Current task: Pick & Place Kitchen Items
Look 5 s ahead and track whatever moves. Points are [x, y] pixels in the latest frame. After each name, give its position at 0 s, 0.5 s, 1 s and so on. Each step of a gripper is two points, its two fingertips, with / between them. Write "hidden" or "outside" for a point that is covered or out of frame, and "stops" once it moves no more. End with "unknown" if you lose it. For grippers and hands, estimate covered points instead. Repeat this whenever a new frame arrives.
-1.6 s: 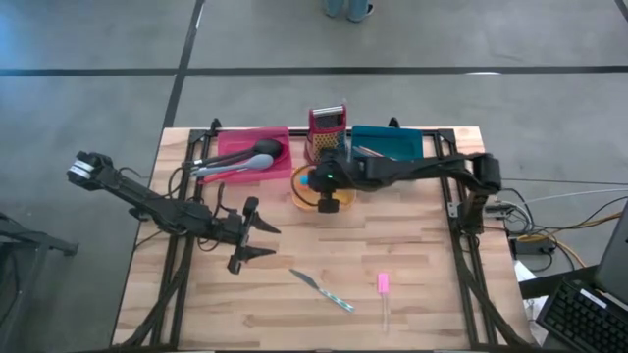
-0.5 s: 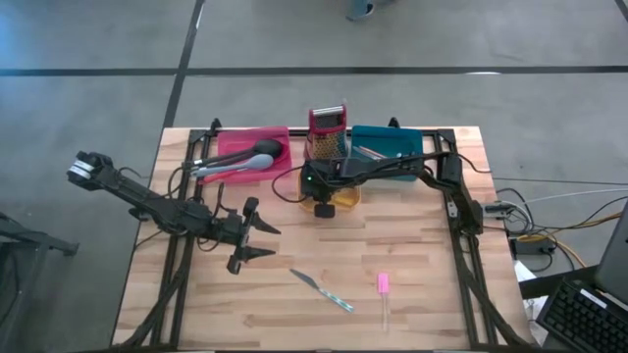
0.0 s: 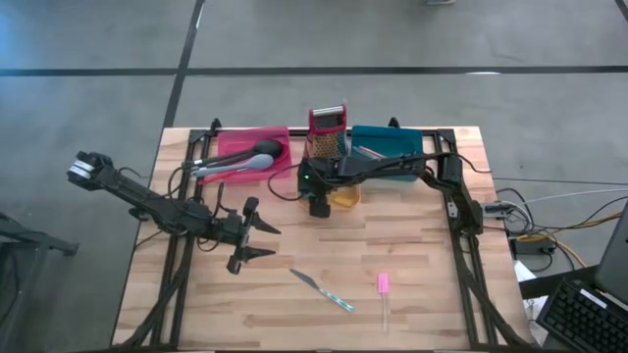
knife with patterned handle: [322, 290] [322, 290] [322, 290] [322, 290] [322, 290] [322, 290] [322, 290] [321, 291] [322, 297] [339, 266] [360, 226]
robot's right gripper: [309, 198]/[310, 186] [317, 199]/[319, 184] [331, 228]/[332, 217] [355, 275]/[356, 264] [345, 308]/[349, 292] [344, 310]/[349, 295] [340, 312]/[345, 297] [341, 308]/[345, 296] [348, 309]/[348, 307] [358, 294]/[358, 293] [392, 247]/[393, 246]

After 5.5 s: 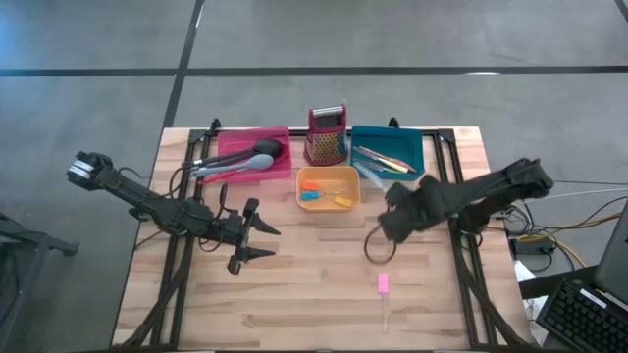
knife with patterned handle: [382, 186] [393, 161] stops
robot's right gripper: [405, 208]/[406, 207] [410, 181]/[411, 180] [408, 168]/[409, 167] [403, 171]/[403, 170] [405, 171]/[406, 170] [404, 173]/[408, 167] [399, 166]/[404, 157] [400, 172]/[406, 164] [388, 230]/[397, 218] [389, 275]/[397, 264] [383, 294]/[395, 277]

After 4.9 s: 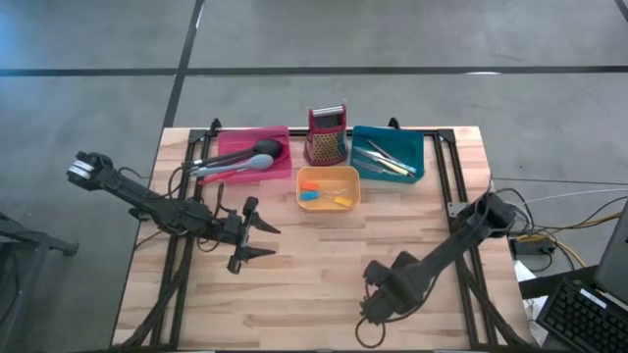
robot's right gripper: [384, 292]/[395, 276] [378, 297]/[391, 281] [379, 297]/[391, 284] [382, 293]/[387, 288] [383, 290]/[384, 289] [376, 277]/[377, 276] [360, 243]/[361, 242] [349, 206]/[349, 205] [324, 184]/[325, 183] [317, 172]/[318, 171] [319, 174]/[319, 173]

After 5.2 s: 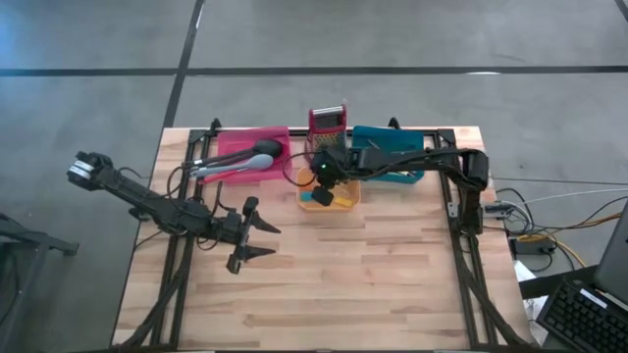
robot's right gripper: [317, 177]/[317, 176] [318, 190]/[318, 189] [318, 192]/[319, 190] [315, 193]/[318, 186] [314, 196]/[317, 188] [321, 212]/[322, 211] [336, 214]/[336, 213] [352, 209]/[352, 209] [376, 202]/[376, 202] [384, 207]/[384, 207] [385, 213]/[385, 213]

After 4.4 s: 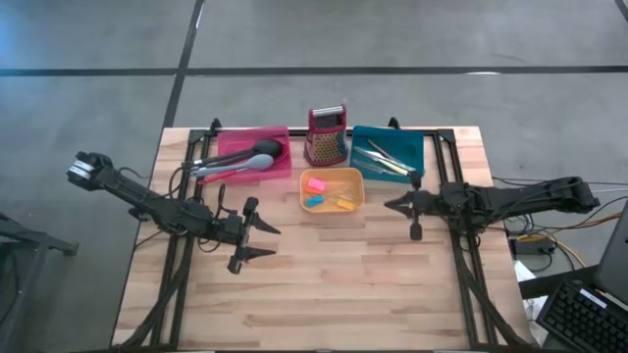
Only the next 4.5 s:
robot's left gripper: [281, 233]/[276, 253] [281, 234]/[276, 253] [278, 232]/[273, 251] [257, 216]/[253, 236] [246, 204]/[242, 222] [249, 209]/[245, 227] stops

